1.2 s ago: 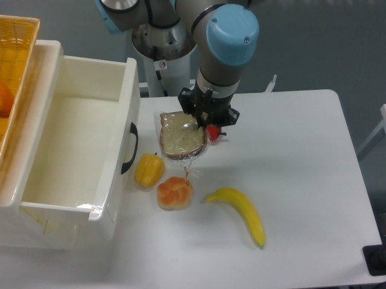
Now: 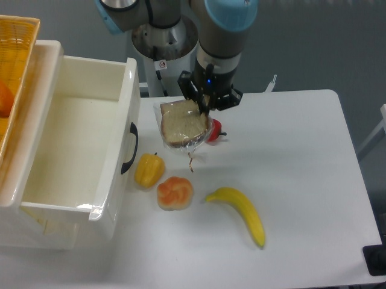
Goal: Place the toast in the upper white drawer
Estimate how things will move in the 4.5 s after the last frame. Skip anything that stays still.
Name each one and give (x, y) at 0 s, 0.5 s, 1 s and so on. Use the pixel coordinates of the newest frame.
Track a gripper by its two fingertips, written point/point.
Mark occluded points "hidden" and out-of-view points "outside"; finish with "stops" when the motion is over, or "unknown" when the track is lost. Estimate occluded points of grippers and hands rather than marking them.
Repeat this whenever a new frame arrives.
toast slice in clear plastic bag: (184, 125) (170, 107) (150, 97) (127, 97) (111, 107) (104, 121) (100, 141) (88, 154) (77, 158) (77, 158)
gripper: (207, 113)/(207, 113) (192, 94)/(192, 94) (176, 84)/(176, 84) (147, 85)/(147, 85) (131, 91)/(131, 91) (129, 104)/(124, 103) (127, 110)/(113, 105) (128, 112)/(109, 104) (167, 114)/(127, 101) (217, 124)/(177, 117)

